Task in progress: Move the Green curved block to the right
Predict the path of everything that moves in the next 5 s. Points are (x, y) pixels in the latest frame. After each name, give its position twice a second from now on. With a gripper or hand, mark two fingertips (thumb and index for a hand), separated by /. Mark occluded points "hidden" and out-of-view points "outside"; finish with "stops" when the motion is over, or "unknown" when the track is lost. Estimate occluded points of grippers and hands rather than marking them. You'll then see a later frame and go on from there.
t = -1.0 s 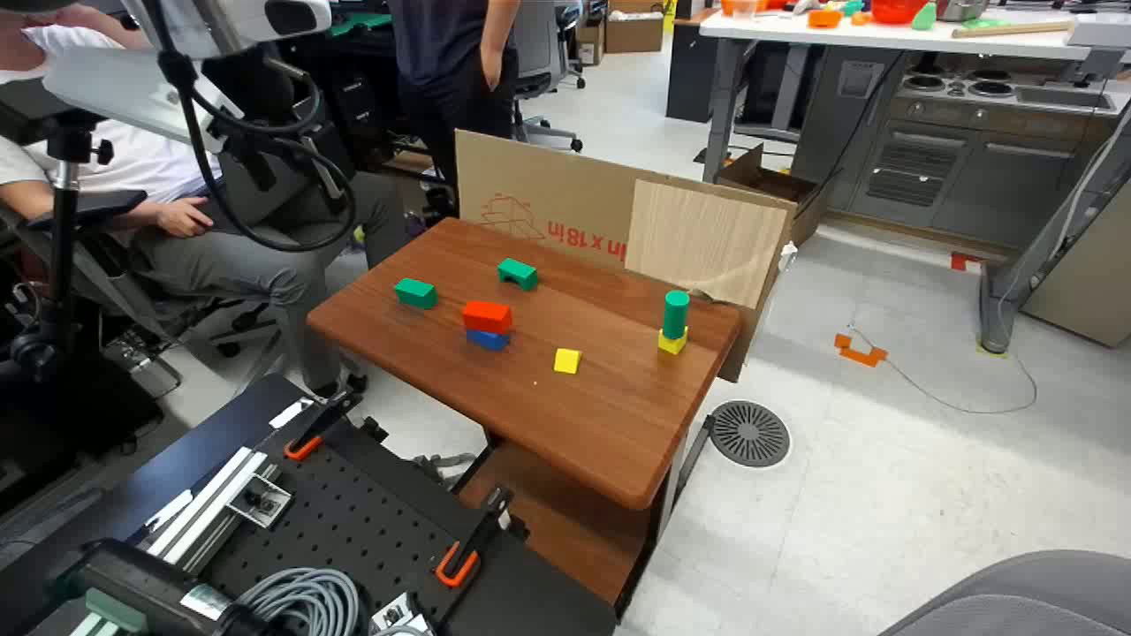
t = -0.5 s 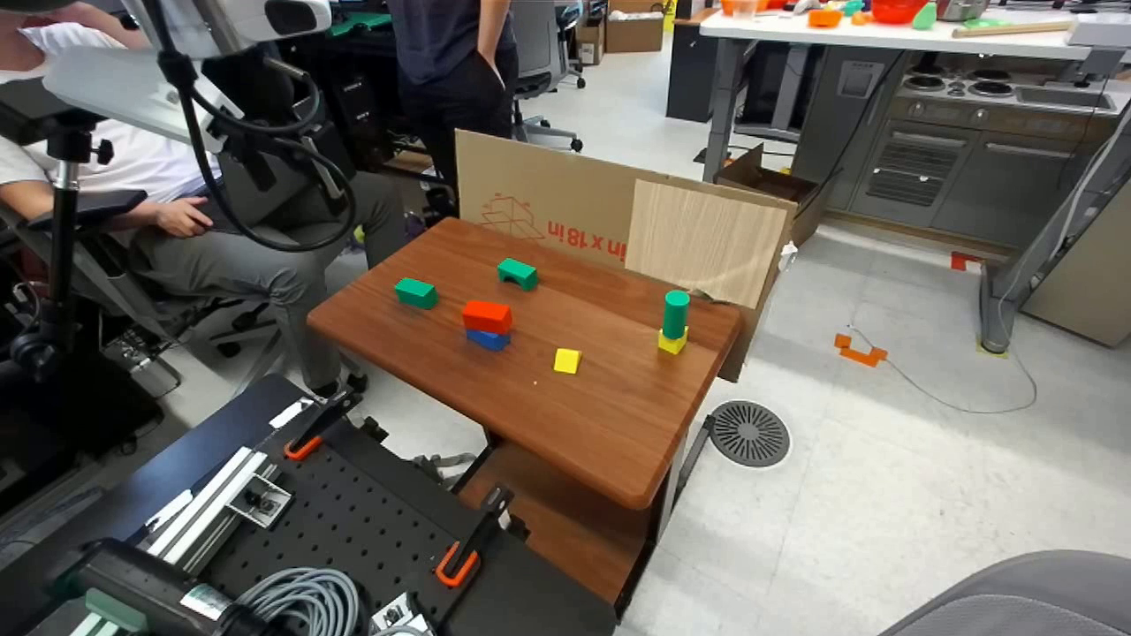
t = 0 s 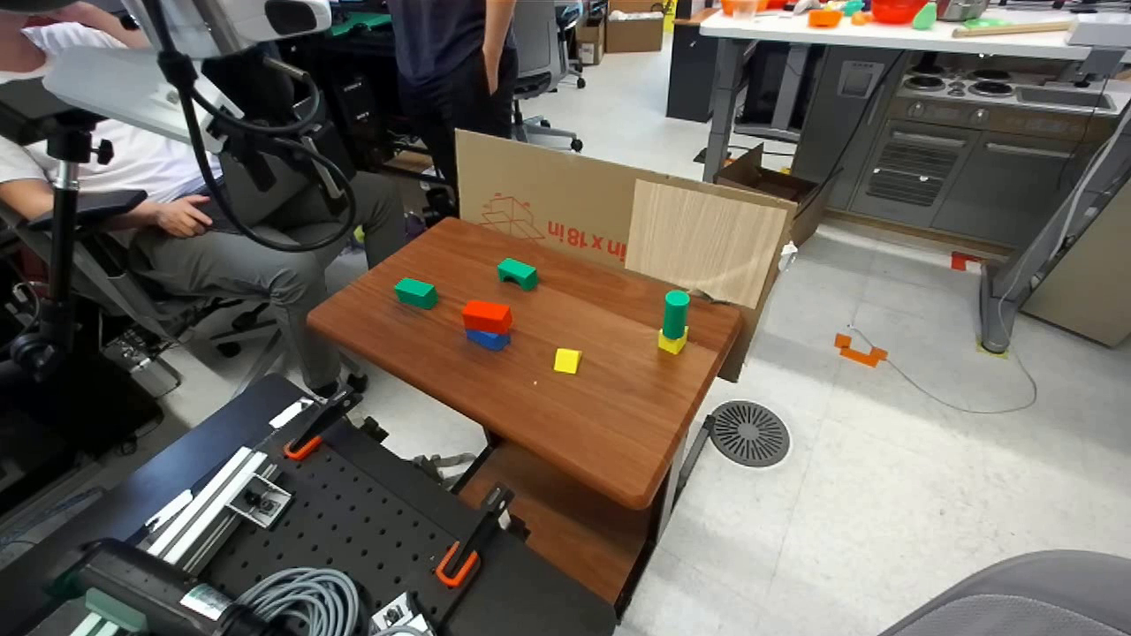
hand on the left: (209, 198)/(212, 221) (207, 188)/(210, 208) (174, 148)/(174, 161) (102, 72)/(96, 74) (49, 17)/(39, 11) (48, 20)/(37, 14) (46, 23)/(37, 16) (54, 23)/(45, 13) (110, 57)/(100, 48) (194, 118)/(208, 124) (232, 138)/(248, 137)
gripper: (338, 209)/(271, 187) (340, 210)/(274, 187) (398, 221)/(342, 197) (461, 244)/(411, 225) (505, 249)/(458, 235) (528, 260)/(483, 246) (540, 265)/(496, 251) (542, 277)/(498, 264) (541, 275)/(498, 263) (538, 287)/(497, 275) (529, 289)/(499, 281)

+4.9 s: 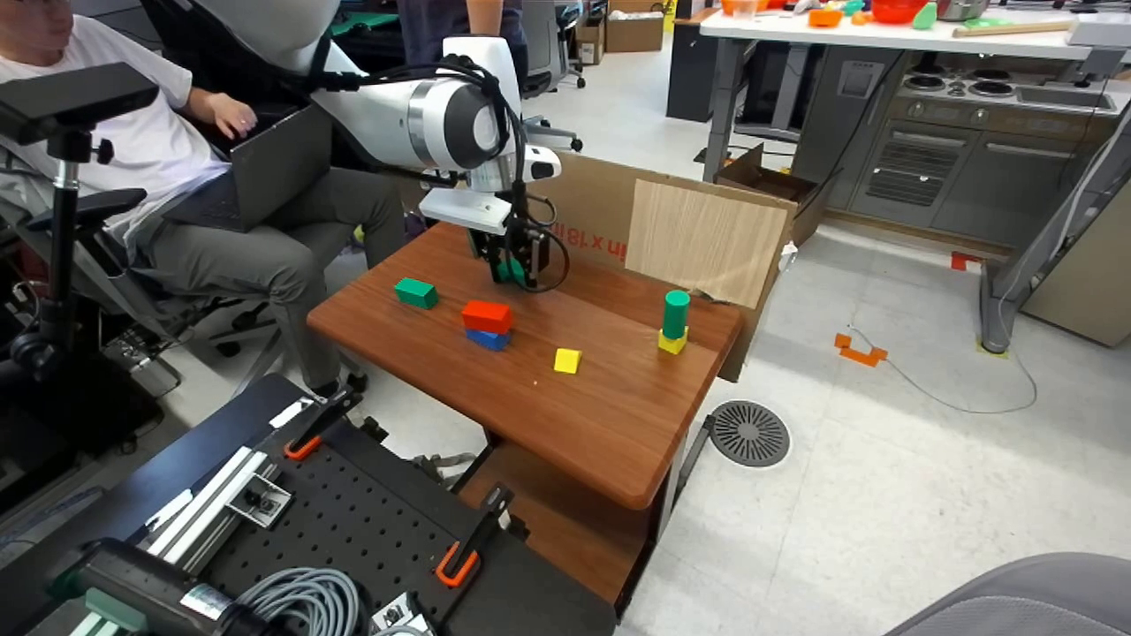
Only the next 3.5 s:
green arch block: (514, 272) (521, 270) (545, 289) (567, 303) (585, 312) (600, 320) stops
gripper: (529, 288)/(500, 279) (539, 287)/(508, 279) (565, 306)/(530, 300) (584, 318)/(548, 311) (610, 332)/(573, 324) (626, 346)/(574, 332) (622, 324)/(568, 312) (595, 213)/(538, 202)

